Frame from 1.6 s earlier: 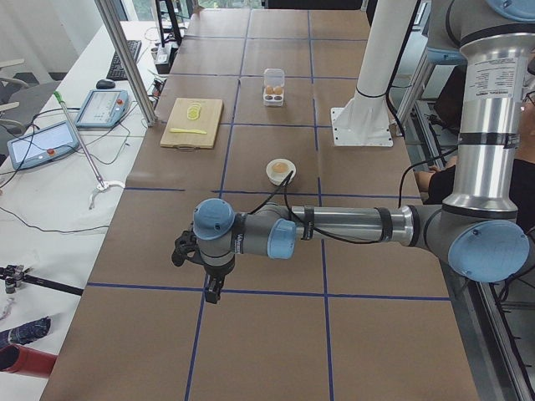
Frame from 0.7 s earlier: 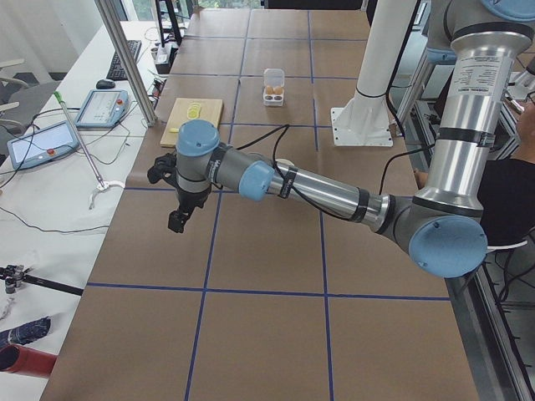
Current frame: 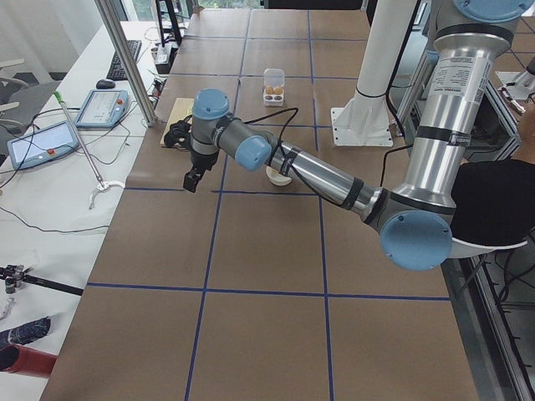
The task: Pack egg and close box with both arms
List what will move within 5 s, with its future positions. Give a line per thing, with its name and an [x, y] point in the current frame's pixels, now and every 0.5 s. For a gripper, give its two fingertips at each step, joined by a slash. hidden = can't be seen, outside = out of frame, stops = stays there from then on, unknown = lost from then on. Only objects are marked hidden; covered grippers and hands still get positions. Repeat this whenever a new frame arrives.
robot's left gripper: [199, 183]/[213, 164] [249, 166]/[252, 146] [282, 166]/[278, 149] [282, 169]/[278, 155] [282, 171]/[278, 157] [281, 175]/[278, 162] [283, 177]/[280, 164] [284, 180]/[282, 167] stops

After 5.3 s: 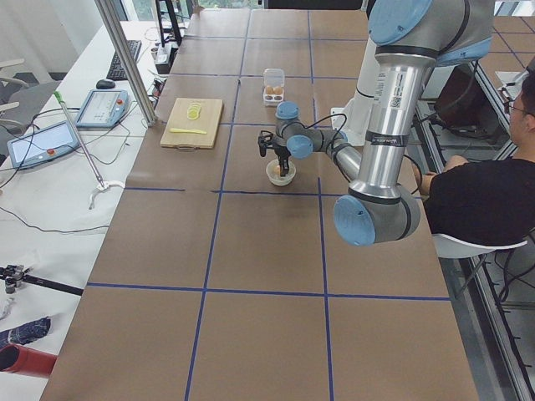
brown egg: [278, 169] [271, 154] [265, 139] [268, 118] [270, 97] [270, 91] [269, 92] stops
robot's left gripper: [282, 176]/[281, 168] [277, 172]/[276, 164] [266, 140]/[265, 131] [263, 108]/[262, 98] [275, 97]/[275, 88] [273, 96]/[273, 87] [273, 96]/[273, 79] [270, 97]/[271, 79] [264, 98]/[264, 81] [238, 102]/[240, 85] [225, 114]/[229, 97]
robot's right gripper: [261, 7]/[262, 0] [261, 6]/[262, 0] [261, 6]/outside [261, 6]/[262, 0] [261, 7]/[262, 1] [261, 7]/[262, 1] [261, 7]/[261, 2] [256, 8]/[258, 3] [258, 28]/[260, 24] [271, 51]/[271, 51] [274, 76]/[274, 76]

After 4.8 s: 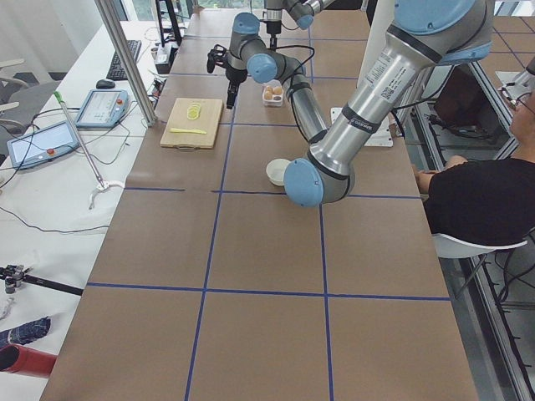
robot's left gripper: [229, 110]/[233, 93] [222, 118]/[228, 102] [219, 131]/[226, 115] [201, 165]/[213, 149] [178, 216]/[196, 198] [187, 269]/[207, 245] [206, 291]/[222, 264] [206, 290]/[219, 262] stops
robot's right gripper: [274, 64]/[274, 64] [270, 85]/[270, 85] [265, 90]/[265, 89] [254, 71]/[256, 66] [249, 39]/[248, 30] [260, 14]/[259, 7] [264, 8]/[265, 2] [268, 6]/outside stops

